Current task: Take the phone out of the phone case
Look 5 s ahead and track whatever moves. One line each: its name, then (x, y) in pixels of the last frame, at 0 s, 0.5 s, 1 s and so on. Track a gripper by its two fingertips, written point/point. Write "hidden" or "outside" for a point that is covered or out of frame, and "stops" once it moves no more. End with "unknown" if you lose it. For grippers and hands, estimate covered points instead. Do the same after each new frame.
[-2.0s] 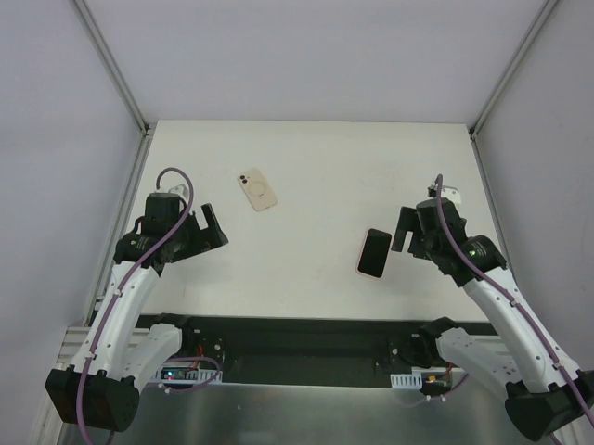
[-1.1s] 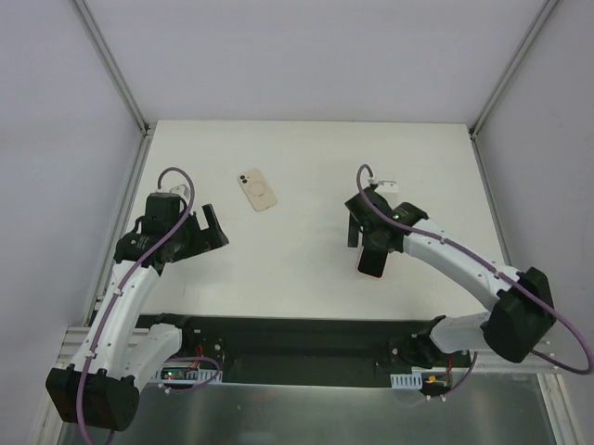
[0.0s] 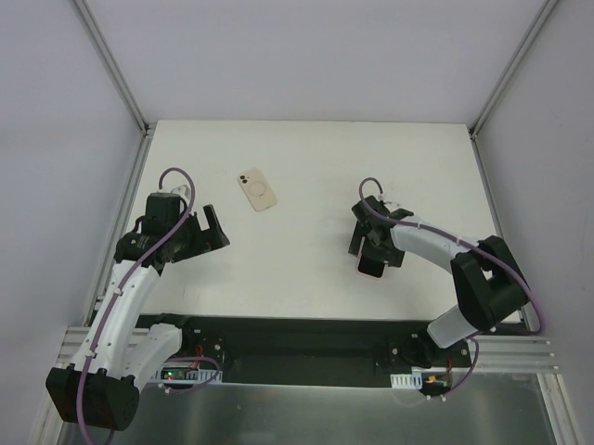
blue phone with black screen: (374, 253) (368, 255) (361, 256) (353, 258) (331, 262) (322, 263) (320, 262) (319, 256) (310, 221) (304, 217) (303, 215)
pink phone case: (374, 253) (368, 255) (361, 256) (353, 258) (331, 262) (322, 263) (320, 262) (319, 256) (310, 221) (304, 217) (303, 215)
robot's left gripper: (200, 249)/(229, 240) (200, 250)/(229, 240) (226, 250)/(250, 239) (270, 251)/(291, 237) (300, 245)/(316, 232) (314, 247)/(322, 239) (317, 250)/(317, 250) (316, 244)/(316, 243) (303, 206)/(303, 205) (297, 203)/(297, 202) (297, 202)/(297, 202)
robot's right gripper: (359, 255)/(389, 263) (361, 257)/(384, 265) (360, 259)/(382, 264) (341, 264)/(364, 266) (319, 272)/(342, 270) (313, 273)/(336, 270) (309, 273)/(332, 270) (316, 260)/(346, 259) (328, 246)/(343, 248) (319, 236)/(326, 239) (321, 236)/(321, 237)

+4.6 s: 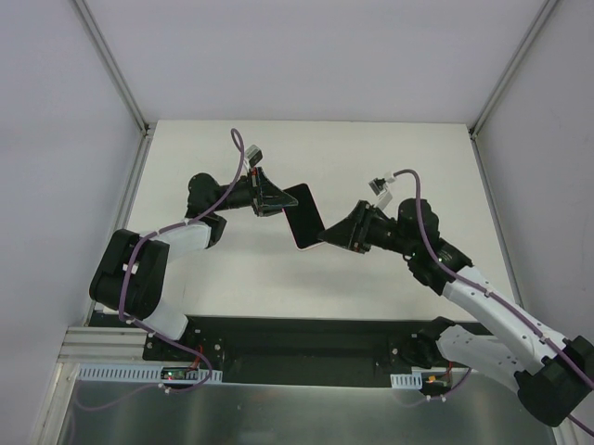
blue phone with black screen: (303, 217) (302, 215) (301, 211) (301, 208) (300, 204) (293, 190) (286, 182) (277, 173) (271, 165) (265, 157) (261, 151)
pink phone case: (303, 217) (302, 215) (301, 211) (301, 208) (300, 204) (293, 190) (286, 182) (277, 173) (271, 165) (265, 157) (261, 151)
robot's left gripper: (297, 203)/(297, 202) (298, 203)/(297, 202) (290, 195)/(289, 194) (287, 196)/(287, 195) (287, 187)/(286, 186) (280, 174)/(280, 173) (272, 168)/(271, 167) (262, 160)/(261, 159) (256, 154)/(255, 154) (248, 146)/(247, 146) (244, 142)/(243, 142)
robot's right gripper: (319, 235)/(323, 237) (322, 236)/(322, 237) (320, 225)/(320, 226) (322, 218)/(322, 219) (322, 211)/(322, 212) (320, 194)/(319, 195) (312, 188)/(311, 189) (305, 176)/(304, 177) (301, 167)/(300, 168) (297, 156)/(295, 157) (293, 149)/(291, 151)

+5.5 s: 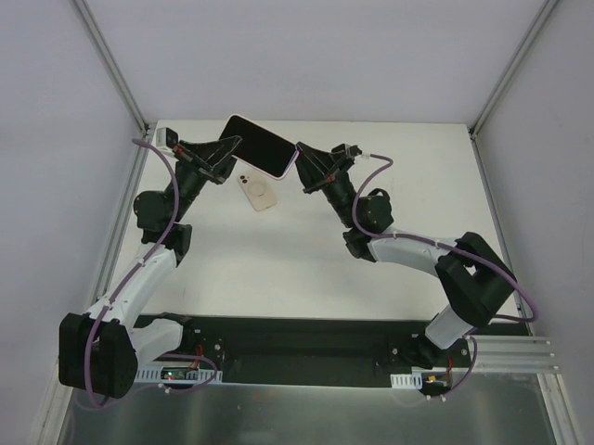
blue phone with black screen: (258, 146) (257, 146) (257, 146) (256, 147) (253, 147) (252, 151) (256, 170) (269, 226) (267, 290) (261, 296) (256, 300)
pink phone case: (258, 146) (257, 146) (257, 146) (256, 147) (253, 147) (252, 151) (259, 164) (284, 194) (312, 224) (314, 224) (318, 225)
robot's left gripper: (242, 139)/(241, 138) (240, 138)/(239, 137) (240, 137)/(239, 137) (242, 140)/(241, 139) (240, 138)/(240, 138) (235, 134)/(234, 133) (245, 143)/(245, 142) (259, 157)/(257, 156) (273, 169)/(265, 159) (283, 173)/(281, 161) (270, 173)/(277, 161)
robot's right gripper: (292, 146)/(290, 147) (291, 145)/(289, 147) (291, 146)/(289, 147) (292, 154)/(290, 155) (288, 156)/(287, 157) (282, 149)/(282, 151) (264, 189)/(267, 191) (269, 208)/(271, 208) (317, 239)/(320, 240) (313, 233)/(315, 234) (320, 234)/(323, 236)

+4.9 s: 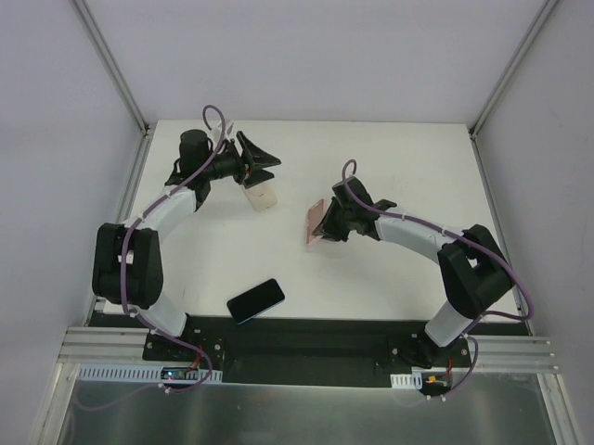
blue phone with black screen: (256, 300) (256, 300) (256, 300) (256, 300) (256, 300) (256, 300) (245, 288) (239, 281) stops
pink phone case: (316, 224) (329, 226) (335, 227) stops
robot's left gripper: (275, 173)/(280, 161) (240, 207)/(258, 196) (222, 223)/(244, 212) (210, 217)/(235, 206) (208, 219)/(233, 208) (207, 218)/(233, 207) (206, 218)/(232, 208) (205, 218)/(231, 207) (238, 201)/(268, 194) (247, 193)/(273, 185) (249, 199)/(273, 190)
robot's right gripper: (316, 233)/(318, 234) (341, 231)/(368, 243) (311, 251)/(341, 252) (254, 312)/(283, 305) (234, 312)/(264, 306) (248, 318)/(277, 313) (225, 304)/(254, 299) (259, 292)/(288, 287) (325, 271)/(356, 272) (336, 272)/(368, 274) (337, 275)/(369, 276)

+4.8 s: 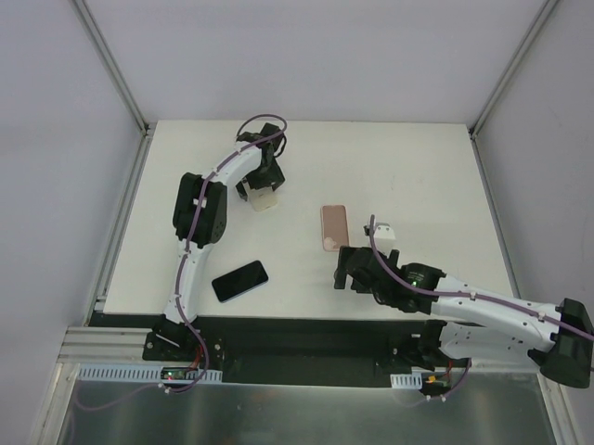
phone in beige case: (258, 189) (256, 203) (257, 218) (276, 232) (284, 234) (285, 234) (287, 234) (289, 235) (297, 235) (297, 235) (306, 236)
robot's left gripper: (248, 199)/(273, 190) (255, 199)/(269, 194) (251, 225)/(270, 220) (270, 239)/(290, 237) (273, 240)/(299, 238) (277, 240)/(301, 237) (278, 246)/(299, 243) (281, 241)/(303, 238) (289, 241)/(310, 240) (290, 242)/(311, 241) (285, 238)/(314, 240)
robot's right gripper: (337, 274)/(369, 275) (337, 274)/(370, 276) (346, 273)/(378, 276) (348, 273)/(381, 278) (354, 276)/(387, 281) (354, 276)/(387, 282) (361, 256)/(391, 268) (336, 227)/(358, 242) (316, 209)/(333, 226) (302, 220)/(308, 226) (311, 221)/(312, 223)

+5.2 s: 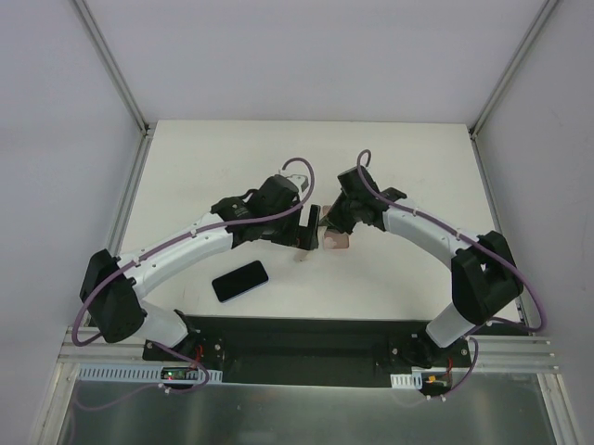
phone in beige case: (311, 236) (316, 238) (318, 240) (318, 241) (309, 241) (295, 228) (301, 217) (301, 209) (295, 210) (289, 215) (285, 208)
robot's left gripper: (289, 238)/(319, 245) (296, 241)/(323, 255) (305, 249)/(325, 261) (319, 253)/(319, 254) (307, 253)/(307, 253) (286, 240)/(287, 240) (296, 226)/(297, 226) (294, 219)/(295, 219) (293, 224)/(299, 220) (295, 219)/(296, 219) (290, 211)/(290, 210)
robot's right gripper: (321, 225)/(323, 227) (327, 225)/(329, 227) (329, 232)/(332, 234) (331, 232)/(333, 233) (322, 220)/(346, 235) (329, 209)/(350, 220) (314, 210)/(325, 219) (313, 200)/(313, 201) (307, 199)/(307, 200) (300, 204)/(301, 204) (309, 227)/(322, 230)

